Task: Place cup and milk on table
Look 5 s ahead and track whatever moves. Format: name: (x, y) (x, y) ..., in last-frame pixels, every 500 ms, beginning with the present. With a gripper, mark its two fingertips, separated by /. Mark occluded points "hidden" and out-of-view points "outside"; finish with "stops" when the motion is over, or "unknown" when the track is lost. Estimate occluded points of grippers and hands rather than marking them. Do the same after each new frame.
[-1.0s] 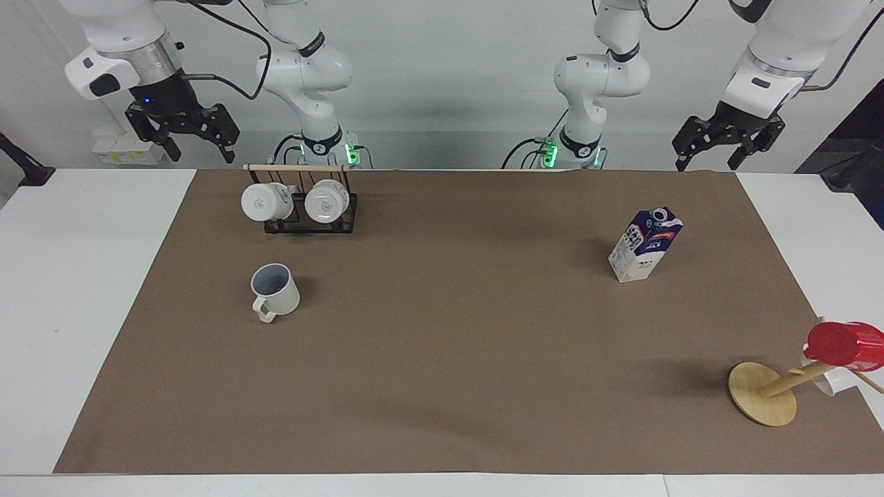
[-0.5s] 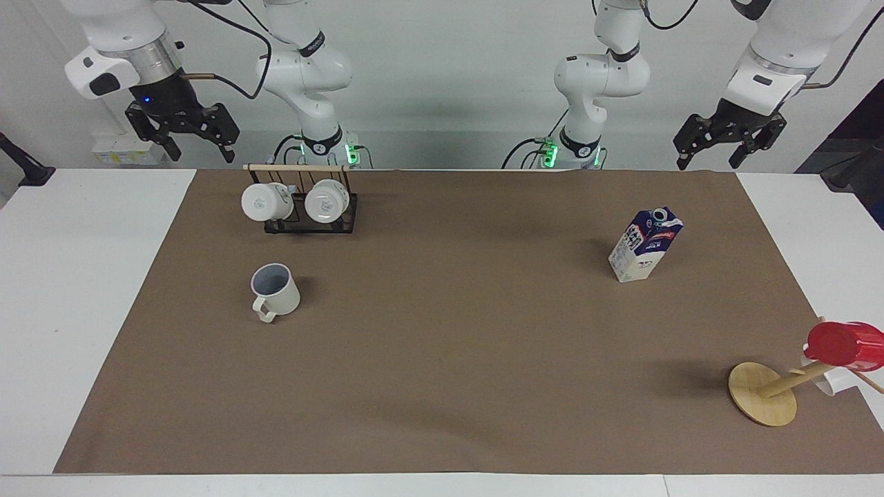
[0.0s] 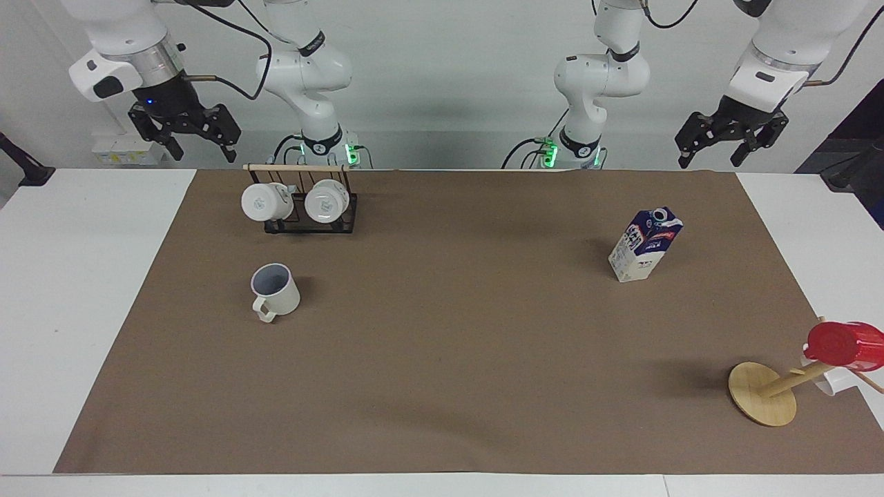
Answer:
white mug with dark interior: (275, 293) (275, 293) (275, 293) (275, 293) (275, 293) (275, 293) (275, 293) (275, 294) (290, 291) (335, 278) (386, 274)
robot's left gripper: (686, 165)/(735, 162) (678, 167)/(727, 165) (671, 170)/(720, 169) (660, 180)/(709, 180) (649, 210)/(695, 208) (668, 217)/(713, 212) (667, 218)/(711, 215) (662, 229)/(705, 228) (657, 226)/(698, 226) (646, 225)/(687, 226) (640, 228)/(678, 229)
robot's right gripper: (181, 157)/(230, 159) (181, 157)/(230, 159) (190, 182)/(239, 184) (230, 231)/(276, 230) (263, 269)/(306, 266) (272, 283)/(313, 280) (278, 289)/(311, 285) (294, 290)/(297, 290) (302, 286)/(304, 286) (353, 273)/(355, 274) (414, 270)/(416, 270)

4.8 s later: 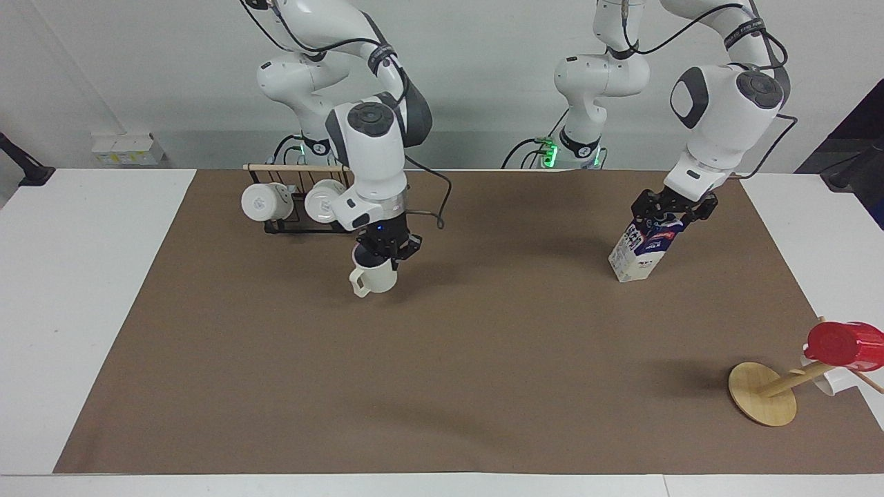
white mug with dark interior: (373, 272) (416, 278) (447, 283) stops
blue and white milk carton: (645, 244) (651, 244) (657, 243) (629, 240) (598, 237) (564, 239) (523, 254) (505, 260) stops
robot's left gripper: (640, 228)/(679, 229) (648, 230)/(668, 231) (662, 222)/(680, 222) (632, 221)/(650, 220) (598, 216)/(616, 215) (568, 217)/(585, 216) (517, 235)/(533, 233) (501, 244)/(520, 243) (502, 225)/(542, 223) (562, 193)/(605, 194) (647, 171)/(698, 171)
robot's right gripper: (396, 268)/(398, 268) (450, 279)/(451, 279) (465, 283)/(467, 284) (462, 283)/(469, 284) (435, 274)/(472, 281) (369, 250)/(412, 258) (291, 232)/(336, 238) (234, 223)/(280, 227) (190, 192)/(237, 196) (179, 150)/(229, 153) (182, 147)/(232, 150)

